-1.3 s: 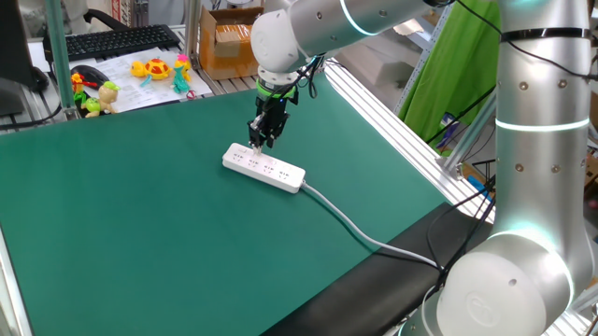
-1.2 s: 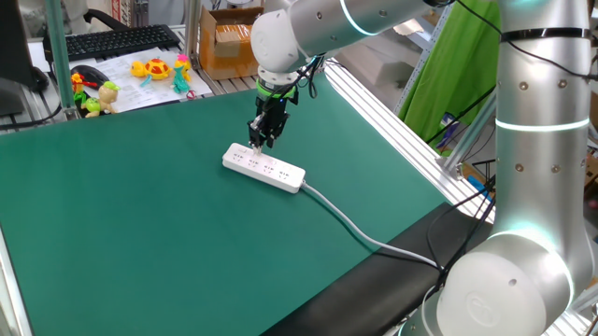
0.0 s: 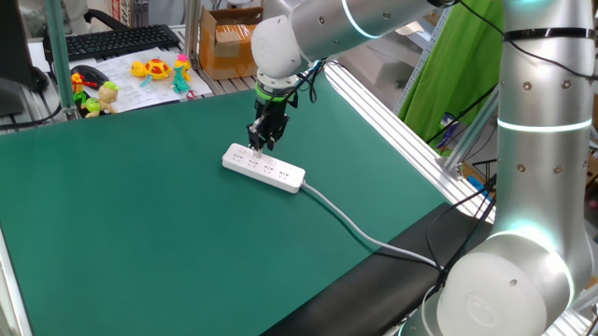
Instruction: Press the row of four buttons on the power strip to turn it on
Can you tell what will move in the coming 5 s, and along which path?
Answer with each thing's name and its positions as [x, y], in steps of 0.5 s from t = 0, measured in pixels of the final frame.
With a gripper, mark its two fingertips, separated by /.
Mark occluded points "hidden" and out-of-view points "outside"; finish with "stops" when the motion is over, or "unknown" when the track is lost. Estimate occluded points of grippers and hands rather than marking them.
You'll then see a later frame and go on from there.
gripper: [257, 156]/[268, 151] [255, 155]/[265, 149] [249, 155]/[260, 150] [244, 151]/[255, 145] [245, 152]/[256, 146] [244, 151]/[255, 146] [243, 151]/[254, 146] [244, 151]/[255, 146] [248, 151]/[259, 146] [251, 150]/[262, 145] [259, 149]/[270, 143]

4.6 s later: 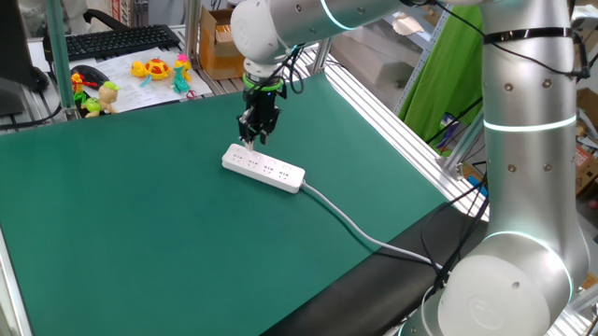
gripper: [251, 150]/[262, 145] [260, 149]/[270, 143] [267, 148]/[278, 142] [269, 148]/[279, 142] [269, 148]/[279, 142] [268, 147]/[278, 142] [275, 140]/[286, 135] [281, 136]/[292, 131] [281, 145]/[293, 140] stops

